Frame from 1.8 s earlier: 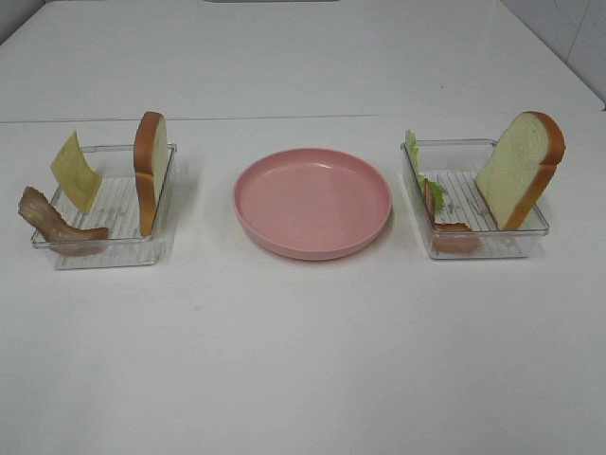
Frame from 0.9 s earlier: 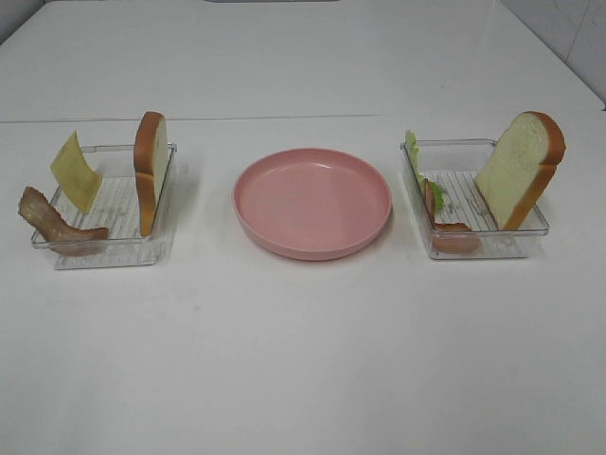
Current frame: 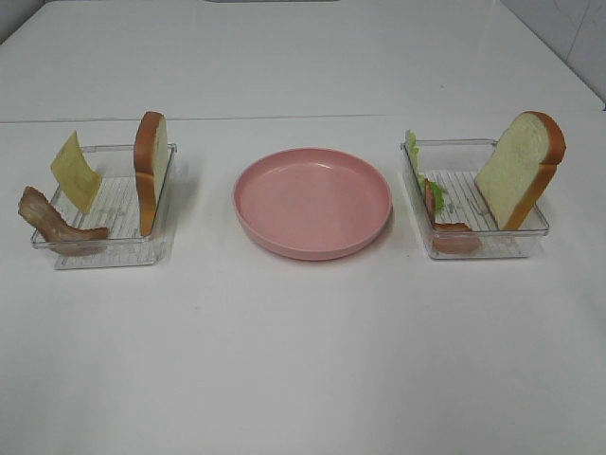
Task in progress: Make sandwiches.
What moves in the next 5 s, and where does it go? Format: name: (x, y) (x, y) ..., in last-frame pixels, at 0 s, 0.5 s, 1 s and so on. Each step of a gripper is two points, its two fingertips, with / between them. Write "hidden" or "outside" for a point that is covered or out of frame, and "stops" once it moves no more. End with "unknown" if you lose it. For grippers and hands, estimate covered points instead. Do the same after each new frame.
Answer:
white bread slice: (520, 171) (520, 171) (520, 171) (521, 173) (521, 162) (513, 99) (435, 82) (331, 124) (312, 171) (308, 182) (312, 185)
right gripper: outside (562, 121)/(604, 116) (528, 120)/(604, 112) (525, 149)/(564, 148) (524, 148)/(547, 149) (518, 81)/(542, 83) (440, 65)/(463, 66) (336, 111)/(357, 112) (316, 157)/(336, 160) (306, 164)/(341, 169) (306, 172)/(354, 169)

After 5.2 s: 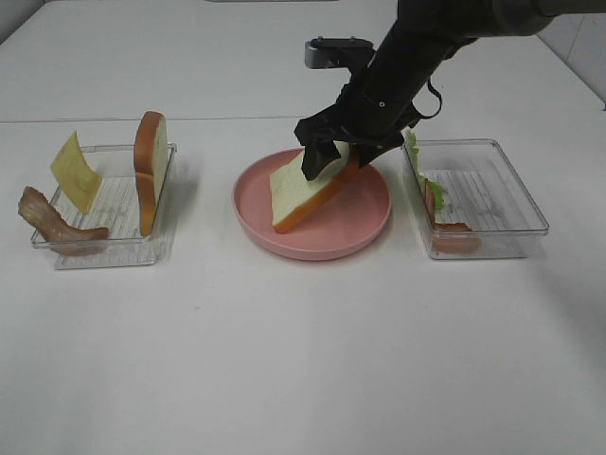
white bread slice: (313, 186) (320, 200) stops
green lettuce leaf: (423, 174) (423, 174) (423, 174) (423, 174) (423, 174) (423, 174) (423, 174) (426, 174) (432, 142) (439, 97) (411, 92)
right gripper: (309, 179)/(358, 170) (335, 157)/(391, 128) (351, 100)/(416, 67) (402, 73)/(472, 45) (395, 114)/(461, 95) (388, 155)/(450, 144) (386, 175)/(439, 166) (416, 171)/(421, 169) (426, 139)/(431, 137) (437, 92)/(442, 91) (412, 88)/(416, 86)

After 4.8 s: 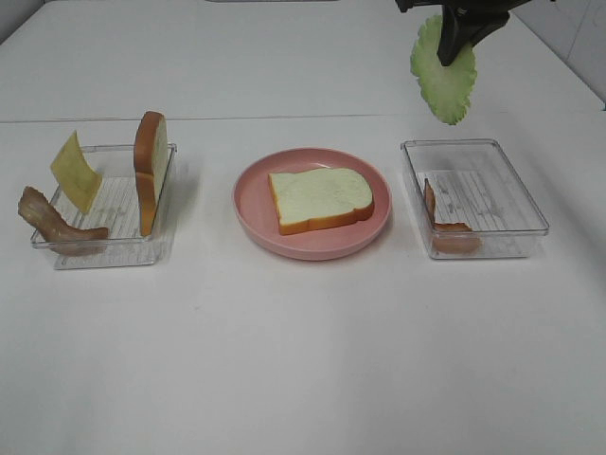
green lettuce leaf: (443, 69) (362, 127) (280, 185) (304, 183) (315, 186) stops
right gripper: (444, 64)/(449, 64) (363, 122)/(367, 121) (281, 180)/(286, 178) (311, 172)/(316, 170) (301, 180)/(342, 155) (306, 152)/(368, 114) (371, 100)/(447, 71) (402, 112)/(483, 90) (402, 167)/(482, 149) (399, 205)/(476, 188) (411, 206)/(455, 196)

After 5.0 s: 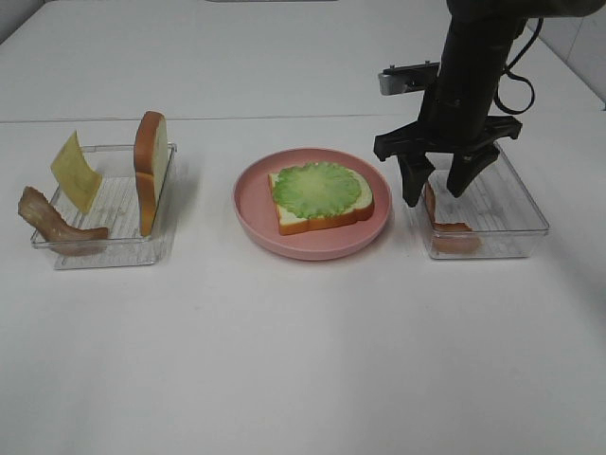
bacon strip: (447, 226) (449, 226) (460, 206) (460, 130) (348, 120) (270, 194) (288, 197) (299, 200) (304, 199) stops
right gripper: (411, 206)/(455, 196) (433, 201)/(438, 199) (454, 176)/(460, 175) (466, 105)/(472, 104) (361, 96)/(366, 94) (279, 174)/(285, 173) (304, 171)/(309, 169) (321, 175)/(327, 172) (326, 172)/(331, 168) (308, 180)/(362, 135) (347, 127)/(421, 69)

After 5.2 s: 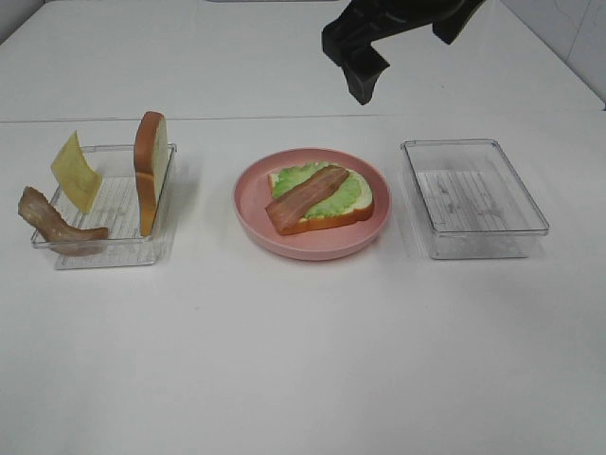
right gripper: (364, 103)/(445, 42) (459, 197)/(560, 147) (538, 274)/(604, 232) outside outside outside outside outside outside outside outside

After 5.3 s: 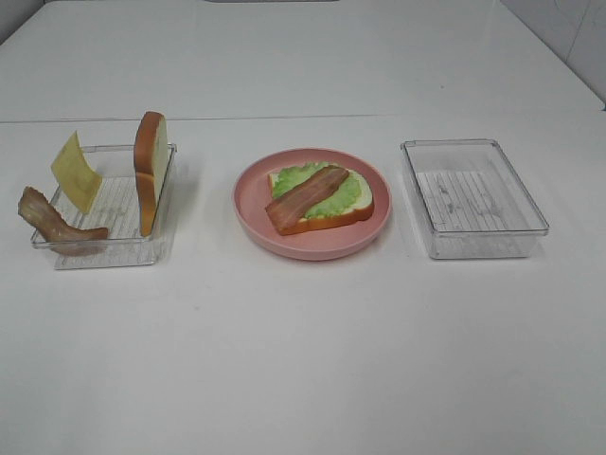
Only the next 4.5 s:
left gripper: outside outside outside outside (15, 175)/(0, 188) (44, 187)/(0, 200) (62, 204)/(0, 216) (62, 214)/(9, 223) (50, 212)/(31, 217) (48, 206)/(42, 209)

